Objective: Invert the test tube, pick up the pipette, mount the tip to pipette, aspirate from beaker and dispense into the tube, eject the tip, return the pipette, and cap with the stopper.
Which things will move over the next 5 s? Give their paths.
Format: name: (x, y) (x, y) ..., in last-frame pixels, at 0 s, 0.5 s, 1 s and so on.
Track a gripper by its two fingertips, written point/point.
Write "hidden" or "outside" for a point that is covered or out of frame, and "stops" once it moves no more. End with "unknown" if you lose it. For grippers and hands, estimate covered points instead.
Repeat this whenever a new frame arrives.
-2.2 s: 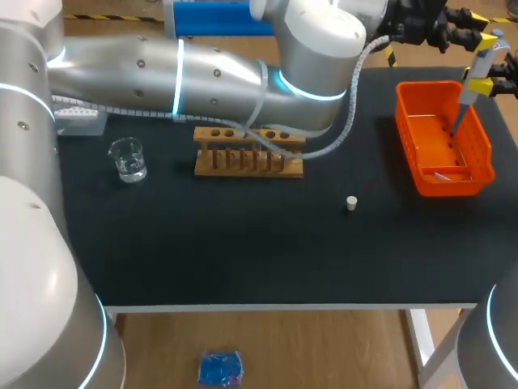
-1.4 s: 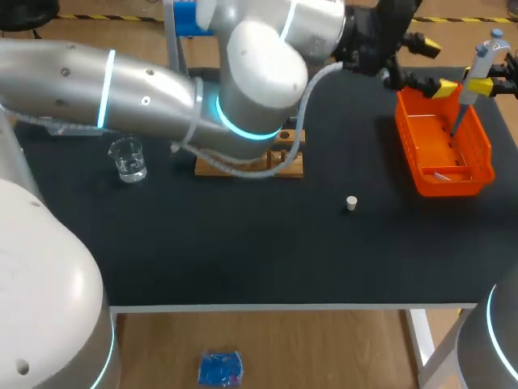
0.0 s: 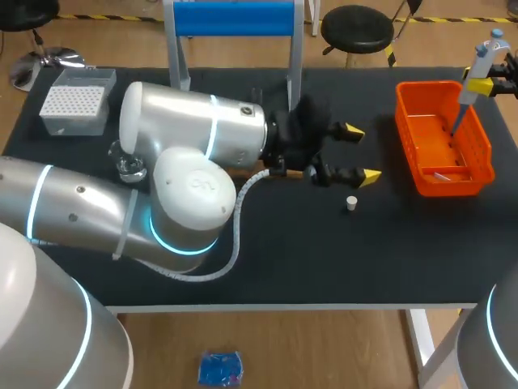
grey and blue pipette: (477, 79) (477, 79) (477, 79) (477, 79) (477, 79) (477, 79) (477, 79) (477, 79) (477, 79) (457, 84) (408, 101)
robot's left gripper: (366, 138)/(380, 173) (355, 140)/(371, 174) (355, 140)/(371, 174) (350, 137)/(365, 171) (324, 132)/(338, 165) (302, 120)/(315, 153) (294, 108)/(308, 141) (298, 110)/(312, 143) stops
robot's right gripper: (465, 83)/(461, 75) (465, 83)/(461, 75) (465, 83)/(461, 75) (465, 83)/(461, 75) (465, 83)/(461, 75) (465, 83)/(461, 75) (465, 83)/(461, 75) (465, 83)/(461, 75) (465, 83)/(461, 75) (450, 90)/(445, 81) (385, 109)/(381, 100)

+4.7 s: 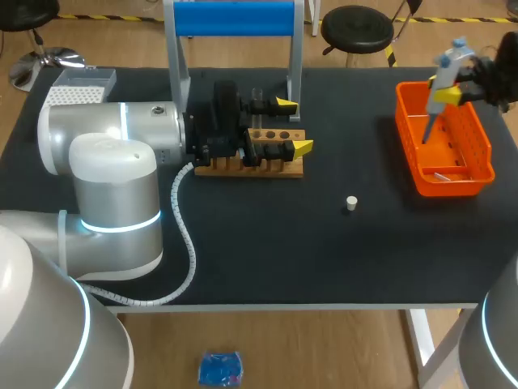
grey and blue pipette: (443, 88) (391, 108) (343, 128) (323, 138) (306, 145) (304, 143) (303, 142) stops
robot's left gripper: (299, 109)/(312, 142) (299, 109)/(312, 142) (299, 109)/(312, 142) (299, 109)/(312, 141) (301, 108)/(314, 141) (302, 109)/(315, 143) (301, 110)/(315, 143) (304, 116)/(311, 135) (305, 121)/(309, 130) stops
robot's right gripper: (430, 95)/(425, 86) (366, 116)/(362, 107) (330, 136)/(325, 127) (308, 150)/(304, 141) (293, 152)/(289, 143) (291, 150)/(287, 140) (289, 147)/(286, 138) (288, 147)/(285, 138) (287, 148)/(284, 138) (295, 155)/(286, 127) (339, 123)/(335, 90)

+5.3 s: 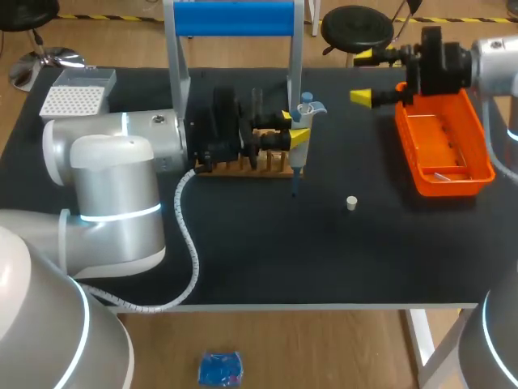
grey and blue pipette: (301, 140) (301, 140) (301, 140) (301, 140) (301, 140) (278, 126) (228, 96) (178, 67) (166, 40) (179, 26) (189, 25)
robot's left gripper: (305, 121)/(309, 130) (305, 121)/(309, 130) (305, 121)/(309, 130) (305, 121)/(309, 130) (305, 121)/(309, 130) (298, 118)/(302, 127) (234, 77)/(239, 85) (171, 45)/(176, 51) (164, 17)/(171, 21) (183, 6)/(192, 9) (188, 9)/(198, 11)
robot's right gripper: (348, 96)/(349, 65) (314, 53)/(320, 28) (291, 37)/(300, 14) (284, 37)/(293, 13) stops

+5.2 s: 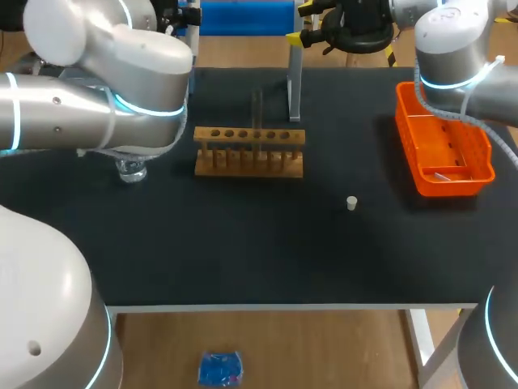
robot's left gripper: (189, 10)/(199, 12) (188, 7)/(198, 8) (188, 8)/(198, 9) (188, 6)/(198, 7) (186, 8)/(196, 9) (187, 13)/(197, 14) (188, 19)/(200, 19) (181, 17)/(218, 19) (185, 11)/(223, 16) (192, 3)/(227, 18) (205, 36)/(230, 61)

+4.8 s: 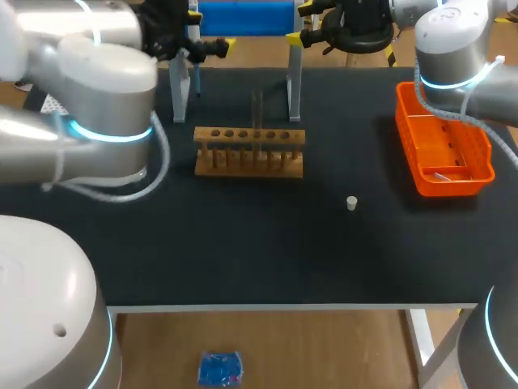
robot's left gripper: (203, 18)/(232, 40) (201, 64)/(220, 87) (209, 79)/(231, 102) (220, 88)/(245, 109) stops
robot's right gripper: (285, 39)/(294, 14) (285, 39)/(294, 14) (285, 39)/(294, 14) (285, 39)/(294, 14) (285, 39)/(294, 14) (296, 46)/(305, 19) (357, 100)/(364, 71) (395, 170)/(399, 140) (376, 211)/(382, 179) (361, 218)/(369, 188) (349, 217)/(357, 188)

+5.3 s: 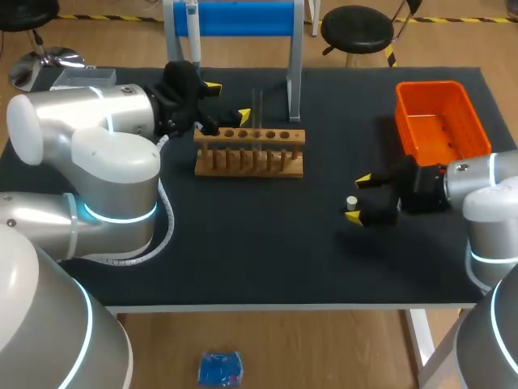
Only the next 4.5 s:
robot's right gripper: (345, 215)/(354, 187) (342, 212)/(348, 193) (342, 210)/(347, 194) (342, 207)/(347, 194) (343, 207)/(348, 195) (344, 207)/(348, 196) (344, 206)/(347, 195) stops

